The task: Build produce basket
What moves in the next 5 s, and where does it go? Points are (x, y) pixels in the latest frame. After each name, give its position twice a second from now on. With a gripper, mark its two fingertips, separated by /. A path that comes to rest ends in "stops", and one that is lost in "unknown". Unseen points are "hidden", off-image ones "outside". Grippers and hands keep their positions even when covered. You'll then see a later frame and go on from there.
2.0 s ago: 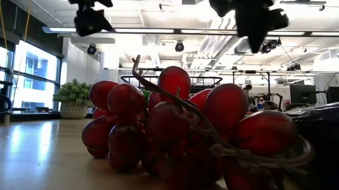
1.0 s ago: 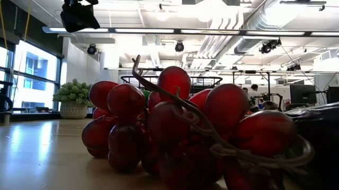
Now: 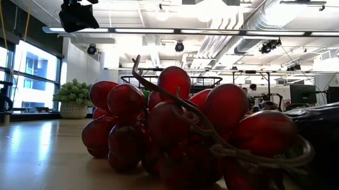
green grape bunch: hidden hidden hidden hidden hidden (319, 35) (276, 38) (233, 41) (199, 47) (198, 66) (199, 78)
robot's left gripper: (100, 32)/(100, 12) (97, 30)/(96, 9) (92, 27)/(89, 4) (89, 25)/outside (89, 25)/(85, 1) (88, 39)/(86, 22) (103, 45)/(104, 36) (112, 51)/(116, 46) (115, 53)/(119, 52) (119, 52)/(122, 51) (119, 52)/(122, 51)
robot's right gripper: outside outside outside outside outside (317, 36)/(317, 36) (240, 34)/(240, 34) (199, 38)/(199, 38) (194, 46)/(194, 46) (193, 65)/(193, 65) (191, 81)/(191, 81)

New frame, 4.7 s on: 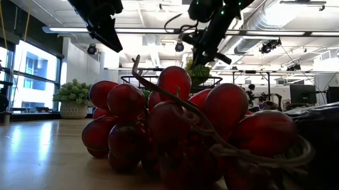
green grape bunch: (198, 73) (199, 82) (193, 89) stops
robot's left gripper: (119, 52)/(122, 51) (119, 52)/(121, 51) (119, 51)/(121, 51) (125, 49)/(125, 44) (139, 21)/(131, 12) (148, 11)/outside (157, 26)/(133, 13) (158, 42)/(119, 27) (149, 91)/(98, 85) (154, 115)/(103, 122) (149, 118)/(95, 124)
robot's right gripper: (192, 73)/(192, 73) (191, 81)/(193, 82) (188, 77)/(198, 82) (186, 62)/(197, 69) (181, 39)/(192, 49) (183, 19)/(193, 32) (190, 23)/(200, 35) (192, 26)/(202, 37) (193, 28)/(204, 39) (194, 27)/(206, 37) (194, 25)/(206, 36)

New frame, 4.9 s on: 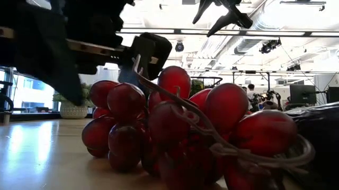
red grape bunch: (190, 132) (193, 132) (197, 132) (149, 114) (137, 71) (156, 44) (167, 43) (169, 58) (168, 69) (169, 80) (170, 89)
robot's left gripper: (151, 118)/(100, 124) (159, 142)/(112, 154) (121, 157)/(116, 158) (99, 122)/(98, 122) (119, 68)/(119, 68) (148, 36)/(148, 36) (163, 40)/(163, 40) (161, 54)/(161, 54) (161, 63)/(161, 63) (163, 76)/(163, 76) (162, 76)/(163, 78)
robot's right gripper: (194, 25)/(206, 36) (195, 26)/(207, 37) (197, 27)/(209, 38) (197, 28)/(210, 38) (198, 29)/(210, 39) (198, 31)/(210, 40) (195, 35)/(207, 43) (197, 40)/(209, 47) stops

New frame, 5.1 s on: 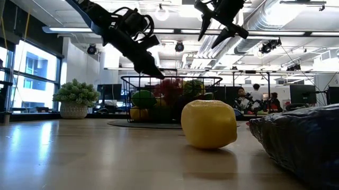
red chili pepper: (274, 124) (274, 124) (274, 124) (274, 124) (274, 124) (274, 124) (274, 124) (263, 111) (220, 56) (215, 65) (210, 75)
robot's left gripper: (162, 75)/(163, 77) (155, 73)/(157, 75) (147, 50)/(150, 49) (144, 38)/(145, 35) (144, 34)/(144, 28) (136, 34)/(134, 27) (135, 32)/(133, 25) (136, 34)/(135, 28) (136, 43)/(138, 40) (137, 45)/(139, 45) (134, 48)/(137, 47)
robot's right gripper: (199, 41)/(210, 48) (195, 39)/(207, 48) (208, 38)/(223, 47) (234, 45)/(250, 52) (260, 70)/(278, 71) (279, 112)/(296, 109) (285, 135)/(297, 133) (276, 120)/(280, 121) (219, 58)/(223, 62) (198, 57)/(201, 60) (201, 71)/(204, 73)

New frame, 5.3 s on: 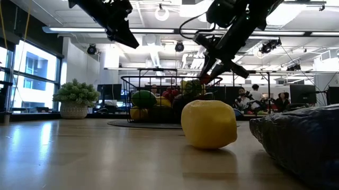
red chili pepper: (207, 81) (207, 82) (208, 82) (210, 89) stops
robot's left gripper: (136, 47)/(138, 46) (138, 45)/(139, 43) (138, 45)/(139, 43) (141, 41)/(142, 38) (143, 27)/(142, 14) (125, 21)/outside (130, 3)/outside (119, 39)/(96, 26) (104, 51)/(82, 42) (104, 51)/(83, 42) (106, 50)/(87, 38)
robot's right gripper: (200, 80)/(203, 82) (196, 80)/(204, 85) (197, 72)/(207, 80) (200, 51)/(211, 59) (202, 36)/(214, 46) (219, 19)/(232, 33) (242, 15)/(258, 29) (249, 21)/(273, 34) (334, 39)/outside outside outside

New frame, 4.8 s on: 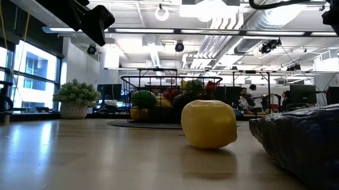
small orange fruit: hidden hidden hidden hidden hidden (329, 79) (263, 62) (185, 48) (165, 51) (163, 62) (164, 77)
robot's left gripper: (106, 50)/(86, 40) (106, 50)/(88, 38) (107, 51)/(92, 38) (108, 52)/(94, 40) (107, 51)/(93, 39) (99, 42)/(86, 30) (105, 37)/(99, 29) (112, 42)/(111, 37) (116, 41)/(118, 36) (115, 42)/(119, 38) (115, 42)/(120, 38)
robot's right gripper: outside outside outside outside outside outside (253, 57)/(260, 61) (180, 45)/(185, 49) (161, 40)/(164, 43) (157, 69)/(159, 71) (162, 86)/(165, 88)

